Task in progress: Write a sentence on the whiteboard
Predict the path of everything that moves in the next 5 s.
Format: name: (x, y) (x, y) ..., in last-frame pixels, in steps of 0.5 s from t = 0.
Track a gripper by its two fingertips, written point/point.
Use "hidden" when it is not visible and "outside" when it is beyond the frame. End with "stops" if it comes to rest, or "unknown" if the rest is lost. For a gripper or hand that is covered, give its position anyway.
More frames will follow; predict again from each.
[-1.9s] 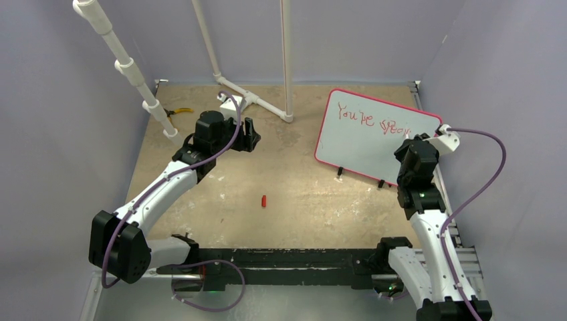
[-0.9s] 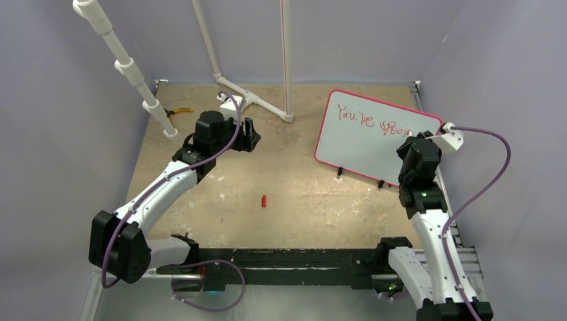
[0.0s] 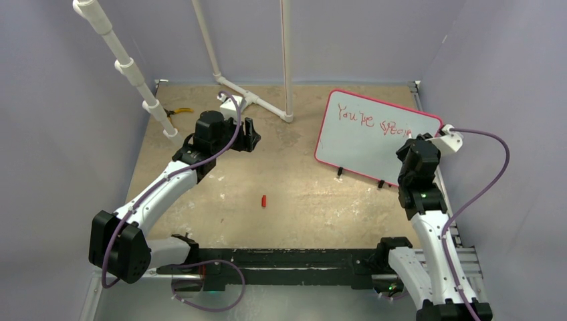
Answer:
robot's right gripper: (412, 140)/(413, 141) (411, 143)/(412, 144) (414, 143)/(415, 144) (416, 143)/(417, 144) (416, 139)/(417, 140) (415, 139)/(416, 139) (420, 134)/(421, 135) (421, 133)/(422, 134) (415, 139)/(416, 140) (411, 145)/(412, 146) (416, 146)/(417, 147)

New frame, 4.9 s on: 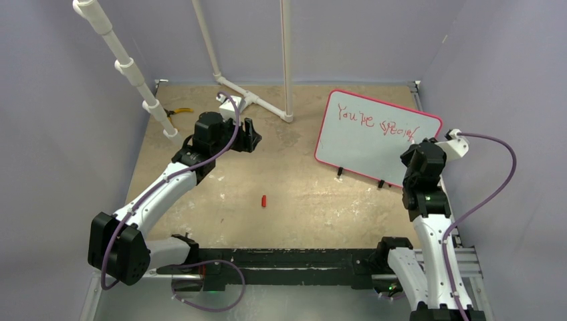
red-framed whiteboard: (376, 139) (376, 139) (376, 139) (376, 139) (376, 139) (376, 139) (376, 139) (371, 142) (364, 145) (345, 145) (326, 145)
white marker with red tip: (414, 146) (415, 145) (415, 145) (416, 139) (416, 133) (415, 131) (414, 131) (412, 131) (411, 130) (395, 133) (377, 136)
robot's left gripper: (247, 133)/(260, 137) (247, 133)/(260, 137) (247, 133)/(260, 137) (250, 135)/(263, 139) (300, 164)/(313, 169) (336, 166)/(348, 171) (337, 172)/(347, 177) (338, 170)/(341, 172) (325, 171)/(328, 172) (304, 174)/(307, 175) (292, 177)/(296, 177)
robot's right gripper: (415, 146)/(416, 147) (417, 145)/(418, 146) (418, 143)/(419, 144) (420, 141)/(421, 142) (418, 132)/(419, 133) (417, 130)/(418, 131) (416, 131)/(417, 131) (415, 130)/(416, 131) (413, 130)/(415, 130) (405, 126)/(407, 127) (381, 133)/(382, 133)

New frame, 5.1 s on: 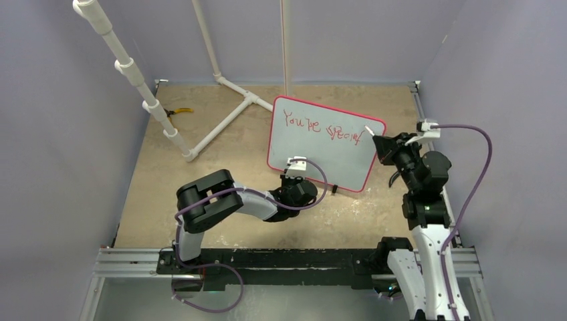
white marker with red tip: (375, 137) (366, 145) (371, 148) (373, 149) (373, 149) (366, 151) (364, 150) (365, 147) (366, 143) (363, 140) (337, 144)
robot's left gripper: (292, 177)/(295, 177) (292, 176)/(295, 177) (291, 176)/(295, 177) (291, 176)/(295, 177) (292, 176)/(295, 177) (292, 176)/(295, 177) (289, 177)/(293, 178) (280, 180)/(297, 182) (270, 178)/(290, 183) (246, 145)/(264, 148) (249, 121)/(263, 128)
robot's right gripper: (376, 135)/(378, 135) (368, 144)/(369, 144) (373, 147)/(374, 148) (375, 147)/(376, 148) (375, 147)/(376, 148) (374, 148)/(375, 148) (364, 149)/(365, 149) (367, 143)/(369, 143) (368, 142)/(370, 142) (365, 139)/(366, 139) (337, 142)/(338, 142)

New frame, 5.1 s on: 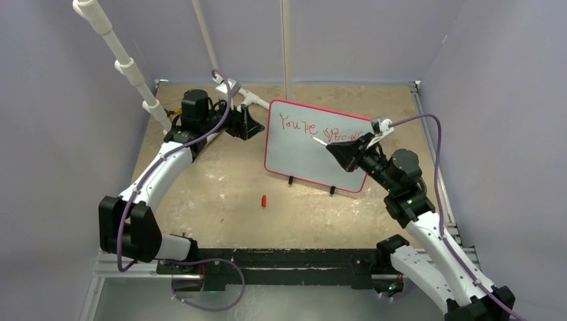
white marker with red tip: (328, 145) (303, 149) (291, 155) (295, 152) (292, 149) (290, 147) stops
robot's left gripper: (250, 119)/(264, 127) (253, 130)/(265, 137) (256, 132)/(268, 138) (258, 133)/(268, 138) (268, 143)/(274, 146) (269, 143)/(272, 145) stops
robot's right gripper: (329, 144)/(330, 143) (301, 148)/(302, 147) (291, 154)/(292, 153) (296, 151)/(297, 150) (293, 148)/(294, 147) (287, 145)/(288, 145) (289, 142)/(290, 142) (288, 145)/(289, 145) (291, 144)/(292, 144) stops

